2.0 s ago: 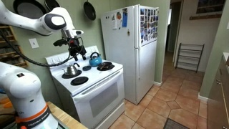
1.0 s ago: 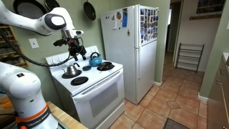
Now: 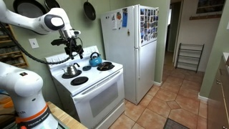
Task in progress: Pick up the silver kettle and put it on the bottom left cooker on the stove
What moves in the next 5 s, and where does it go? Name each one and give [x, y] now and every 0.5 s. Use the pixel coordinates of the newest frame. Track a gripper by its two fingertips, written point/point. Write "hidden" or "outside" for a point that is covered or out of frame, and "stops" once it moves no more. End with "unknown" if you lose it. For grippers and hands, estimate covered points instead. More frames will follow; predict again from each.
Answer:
gripper: [82, 59]/[74, 60] [71, 59]/[61, 60] [67, 60]/[58, 61] [72, 61]/[63, 62] [73, 61]/[65, 62] [73, 60]/[65, 61] [74, 61]/[66, 62] [73, 63]/[65, 64] [73, 64]/[65, 64] [74, 64]/[67, 65] [72, 65]/[69, 65]

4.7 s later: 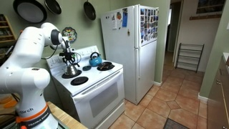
silver gooseneck kettle: [72, 70] [72, 70] [72, 69] [73, 67] [74, 66] [75, 69] [77, 73] [79, 76] stops
gripper: [73, 65]/[68, 65] [72, 65]/[69, 65] [72, 64]/[70, 65] [73, 62]/[70, 62] [74, 61]/[72, 61] [75, 63]/[73, 63] [78, 67]/[76, 67] [79, 70]/[77, 70] [79, 70]/[76, 70] [78, 70]/[76, 70] [79, 69]/[75, 68]

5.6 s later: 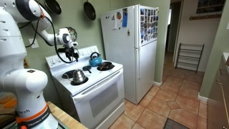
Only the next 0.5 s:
gripper: [77, 62]/[71, 61] [74, 58]/[67, 58]

